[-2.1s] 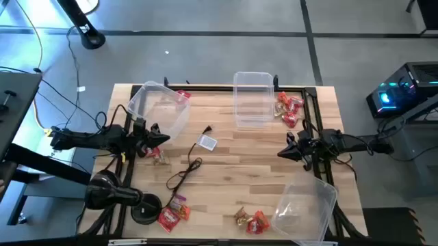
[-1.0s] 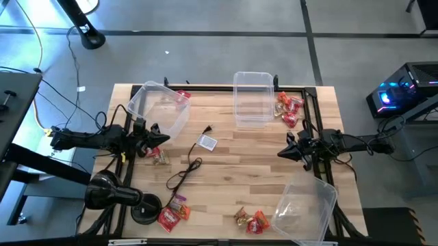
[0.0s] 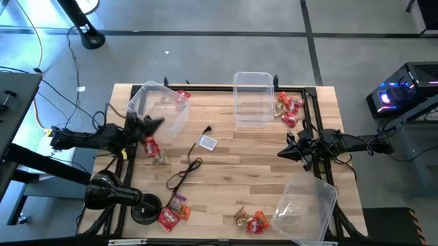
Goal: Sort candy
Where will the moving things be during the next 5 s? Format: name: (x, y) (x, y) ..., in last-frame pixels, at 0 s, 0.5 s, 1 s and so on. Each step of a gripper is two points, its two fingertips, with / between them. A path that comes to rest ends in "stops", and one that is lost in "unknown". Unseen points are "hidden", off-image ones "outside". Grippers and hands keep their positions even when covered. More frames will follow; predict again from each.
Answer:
clear plastic container: (159, 111) (159, 111) (159, 111) (159, 111) (159, 111) (159, 111) (159, 111) (159, 115) (158, 120) stops
robot's left gripper: (164, 116)/(164, 116) (168, 100)/(168, 100) (195, 86)/(195, 86) (173, 84)/(175, 86) (173, 100)/(175, 102) (193, 99)/(193, 99) (193, 89)/(193, 89) (188, 101)/(188, 101) (181, 121)/(181, 121) (164, 101)/(164, 101) (161, 96)/(161, 96)
robot's right gripper: (277, 155)/(277, 155) (277, 152)/(276, 152) (283, 125)/(283, 125) (278, 113)/(278, 113) (246, 103)/(246, 103) (240, 98)/(240, 98) stops

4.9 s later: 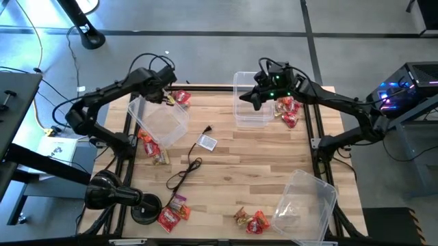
clear plastic container: (158, 120) (169, 117) (191, 114) (196, 114) (196, 114) (209, 112) (222, 109) (222, 109) (222, 109) (225, 109) (225, 109)
clear plastic container: (253, 99) (253, 99) (253, 99) (253, 99) (253, 99) (257, 99) (261, 100) stops
black power cord with white tag: (190, 164) (190, 164) (191, 165) (191, 165) (191, 165) (194, 167) (198, 169) stops
robot's left gripper: (157, 99)/(157, 99) (181, 101)/(181, 101) (211, 110)/(211, 110) (225, 96)/(225, 96) (163, 97)/(163, 97) (171, 121)/(171, 121) (199, 121)/(199, 121) (192, 114)/(192, 114) (192, 107)/(192, 107) (196, 111)/(196, 111) (193, 102)/(193, 102)
robot's right gripper: (239, 98)/(239, 98) (239, 98)/(239, 98) (239, 97)/(239, 97) (239, 97)/(239, 97) (239, 97)/(239, 97) (239, 97)/(239, 97) (250, 97)/(250, 97) (287, 92)/(288, 92) (290, 100)/(297, 98) (287, 87)/(294, 89) (286, 90)/(291, 93)

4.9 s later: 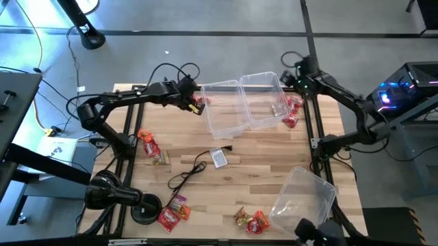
clear plastic container: (302, 204) (300, 203) (300, 203) (300, 203) (300, 200) (298, 193) (296, 186) (272, 159) (217, 103) (176, 93) (178, 99)
robot's left gripper: (194, 105)/(194, 105) (189, 92)/(189, 92) (192, 93)/(192, 93) (194, 96)/(194, 96) (194, 95)/(194, 95) (195, 97)/(195, 97) (195, 99)/(195, 99) (181, 75)/(181, 75) (175, 71)/(176, 76) (149, 59)/(150, 70) (153, 76)/(160, 81)
robot's right gripper: (287, 86)/(292, 90) (283, 80)/(287, 83) (271, 116)/(271, 116) (271, 171)/(274, 169) (288, 186)/(293, 184) (283, 177)/(289, 177) (280, 182)/(282, 182) (267, 138)/(267, 138) (219, 93)/(220, 93) (182, 97)/(182, 96) (187, 108)/(187, 106)

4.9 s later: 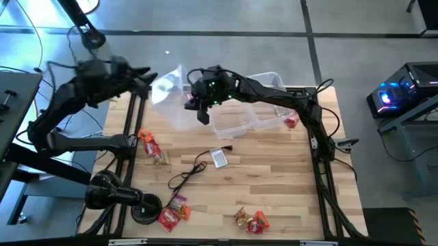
clear plastic container: (177, 98) (179, 105) (175, 107) (174, 112) (174, 117) (174, 118) (177, 120) (180, 123) (185, 123) (188, 119) (188, 118)
robot's left gripper: (151, 70)/(158, 75) (162, 101)/(169, 106) (154, 106)/(162, 110) (145, 115)/(153, 118) (145, 103)/(153, 106) (154, 96)/(154, 96) (153, 111)/(153, 111) (153, 123)/(153, 123) (162, 127)/(162, 127) (164, 106)/(164, 106) (163, 90)/(163, 90)
robot's right gripper: (186, 107)/(186, 106) (191, 115)/(191, 111) (185, 117)/(186, 111) (184, 116)/(184, 109) (191, 112)/(191, 106) (198, 114)/(198, 111) (222, 121)/(222, 121) (209, 126)/(209, 126) (204, 124)/(204, 124) (211, 103)/(211, 103) (216, 101)/(216, 101)

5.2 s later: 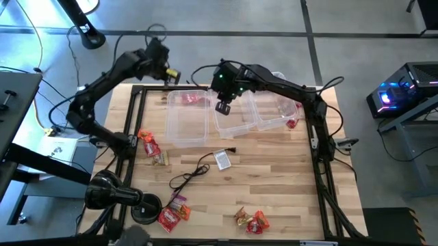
gold-brown candy packet: (168, 98) (168, 98) (168, 98) (168, 98) (167, 98) (166, 98) hidden hidden hidden (200, 128) (200, 128)
robot's left gripper: (167, 74)/(167, 74) (170, 72)/(174, 73) (166, 86)/(175, 85) (168, 91)/(176, 88) (163, 96)/(170, 92) (165, 104)/(172, 102) (167, 101)/(168, 101) (160, 82)/(160, 82) (189, 106)/(189, 106) (189, 102)/(194, 105) (185, 70)/(194, 71)
robot's right gripper: (218, 98)/(218, 98) (230, 93)/(230, 93) (234, 89)/(234, 89) (232, 87)/(232, 87) stops

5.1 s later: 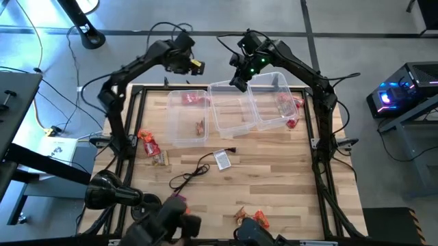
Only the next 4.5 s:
red candy packet: (190, 98) (190, 98) (190, 98) (188, 94) (187, 90) (194, 74) (227, 94) (233, 121) (234, 127) (234, 133)
robot's left gripper: (188, 73)/(196, 74) (184, 86)/(193, 85) (183, 95)/(192, 95) (184, 98)/(192, 98) (187, 96)/(188, 97) (194, 72)/(195, 72) (229, 86)/(231, 88) (210, 68)/(219, 72) (200, 84)/(207, 84) (201, 97)/(208, 99)
robot's right gripper: (230, 85)/(230, 85) (230, 85)/(230, 85) (230, 85)/(230, 85) (230, 85)/(230, 85) (230, 85)/(230, 85) (234, 79)/(234, 79) (239, 70)/(239, 70) stops

